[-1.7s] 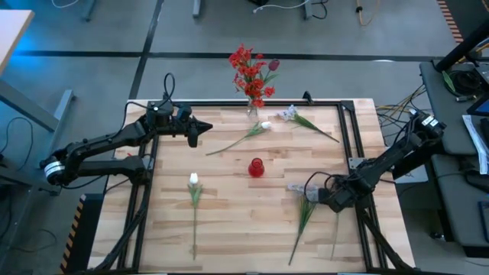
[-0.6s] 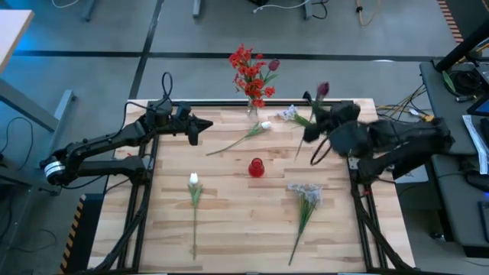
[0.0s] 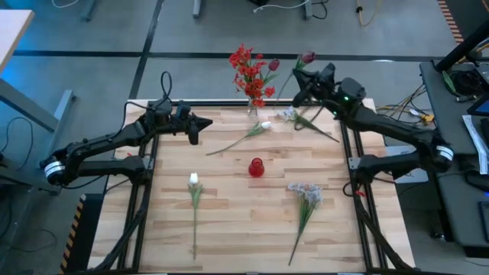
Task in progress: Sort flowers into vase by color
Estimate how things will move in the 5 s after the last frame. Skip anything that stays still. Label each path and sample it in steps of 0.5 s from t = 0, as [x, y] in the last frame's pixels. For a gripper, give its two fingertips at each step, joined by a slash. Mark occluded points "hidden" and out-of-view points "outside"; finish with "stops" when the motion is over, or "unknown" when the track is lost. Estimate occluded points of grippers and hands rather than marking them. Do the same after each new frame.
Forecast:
purple tulip: [293, 73] [285, 72] [277, 73] [270, 81] [266, 89] [266, 87] stops
robot's left gripper: [213, 122]/[213, 122] [213, 120]/[213, 120] [213, 120]/[213, 120] [212, 120]/[212, 120] [213, 121]/[213, 121] [213, 124]/[213, 124] [214, 125]/[214, 125] [214, 125]/[214, 125] [221, 128]/[221, 128] [228, 131]/[228, 131] [232, 130]/[232, 131]
robot's right gripper: [293, 69]/[293, 69] [284, 63]/[284, 63] [280, 64]/[280, 64] [273, 71]/[274, 71] [258, 86]/[262, 82] [263, 85]/[270, 79] [263, 78]/[273, 71] [266, 71]/[274, 64] [276, 90]/[276, 89] [286, 113]/[286, 113] [295, 119]/[295, 119]

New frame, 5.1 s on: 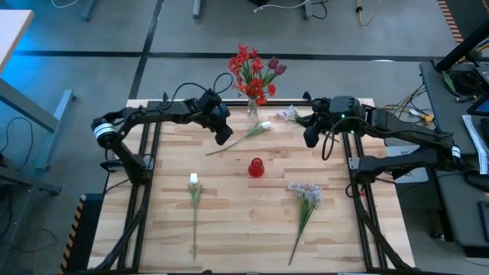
small white flower sprig: [304, 123] [304, 123] [304, 123] [304, 123] [303, 123] [301, 117] [296, 112] [280, 117] [264, 125] [254, 132] [250, 138]
robot's left gripper: [232, 132]/[232, 133] [232, 138]/[234, 143] [232, 141]/[234, 145] [234, 138]/[235, 142] [230, 141]/[231, 145] [222, 137]/[224, 140] [221, 132]/[222, 135] stops
robot's right gripper: [296, 121]/[296, 121] [296, 125]/[297, 125] [308, 132]/[308, 132] [311, 132]/[315, 125] [307, 131]/[310, 126] [308, 123]/[309, 122] [305, 126]/[305, 126] [279, 124]/[279, 124] [257, 137]/[257, 137] [252, 143]/[252, 143] [252, 147]/[253, 142]

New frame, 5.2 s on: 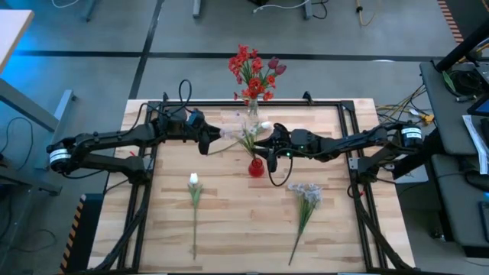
pale blue flower bunch: [304, 214] [304, 214] [304, 214] [304, 214] [304, 214] [304, 214] [302, 213] [297, 194] [292, 161] [284, 136] [278, 134]
robot's right gripper: [251, 149]/[253, 144] [257, 154]/[259, 149] [277, 162]/[277, 160] [291, 184]/[294, 183] [301, 204]/[312, 205] [298, 220]/[310, 222] [299, 224]/[306, 224] [299, 206]/[299, 206] [292, 169]/[292, 169] [285, 149]/[285, 149] [272, 151]/[272, 151]

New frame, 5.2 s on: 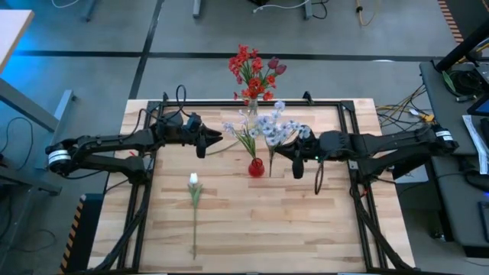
pale blue flower bunch: [277, 134] [292, 134] [282, 136] [273, 138] [255, 140] stops
robot's left gripper: [222, 135]/[223, 138] [220, 132]/[221, 136] [220, 132]/[221, 135] [220, 133]/[221, 136] [220, 134]/[221, 136] [216, 142]/[217, 145] [220, 150]/[221, 152] [233, 149]/[234, 152] [232, 142]/[234, 145] [231, 142]/[233, 144] [230, 139]/[232, 143]
robot's right gripper: [275, 149]/[275, 149] [282, 143]/[282, 143] [276, 142]/[276, 142] [266, 146]/[266, 145] [262, 150]/[264, 145] [273, 151]/[275, 146] [286, 157]/[287, 157] [298, 154]/[298, 153] [301, 152]/[301, 152] [302, 156]/[302, 156] [303, 157]/[303, 157]

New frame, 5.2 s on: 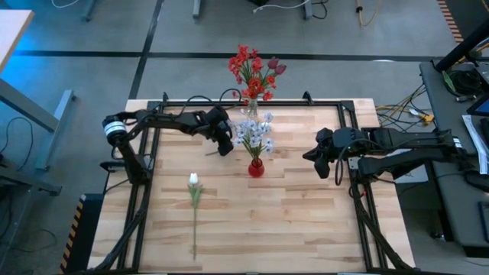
white tulip: [244, 138] [244, 138] [244, 138] [243, 137] [239, 136] [233, 123] [226, 98] [238, 93] [248, 101] [250, 107] [283, 120]
robot's left gripper: [229, 138]/[232, 143] [229, 140]/[231, 145] [230, 145]/[232, 148] [228, 142]/[230, 145] [228, 147]/[228, 147] [219, 139]/[219, 139] [206, 117]/[206, 117] [218, 115]/[218, 115] [219, 119]/[219, 119] [221, 121]/[221, 121] [217, 121]/[217, 128]
robot's right gripper: [303, 157]/[303, 157] [303, 157]/[303, 157] [303, 156]/[303, 156] [303, 156]/[303, 156] [300, 154]/[300, 154] [299, 152]/[299, 152] [288, 145]/[289, 141] [263, 124]/[264, 119] [244, 104]/[247, 98] [248, 97]/[248, 97] [274, 112]/[274, 111]

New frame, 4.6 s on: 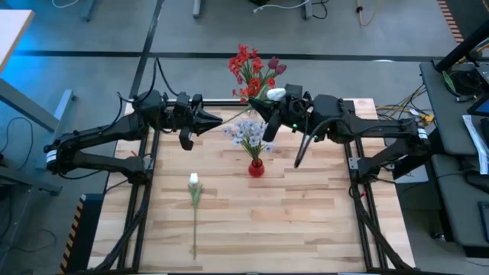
small white flower sprig: [247, 141] [247, 141] [247, 141] [247, 141] [244, 143] [222, 144] [222, 144] [221, 144] stops
pale blue flower bunch: [256, 139] [256, 139] [256, 139] [256, 139] [251, 138] [231, 137] [232, 137] [231, 137] [229, 137] [227, 137] [225, 139]
white tulip: [250, 108] [292, 123] [283, 144] [278, 144] [270, 148] [262, 147] [254, 145] [245, 147] [242, 146] stops
red glass vase: [256, 168] [256, 168] [256, 168] [256, 168] [254, 168] [237, 167] [237, 167] [236, 167] [235, 167] [234, 167] [231, 170]
robot's left gripper: [222, 121]/[222, 123] [214, 120]/[214, 126] [210, 121]/[210, 127] [208, 123]/[209, 128] [207, 126]/[207, 131] stops
robot's right gripper: [249, 98]/[250, 98] [280, 121]/[280, 121] [279, 138]/[280, 138] [274, 136]/[274, 136] [266, 142]/[266, 141] [264, 142]/[267, 138] [256, 135]/[256, 135] [244, 136]/[245, 135] [240, 133]/[246, 126] [241, 130]/[241, 129] [237, 126]/[237, 126]

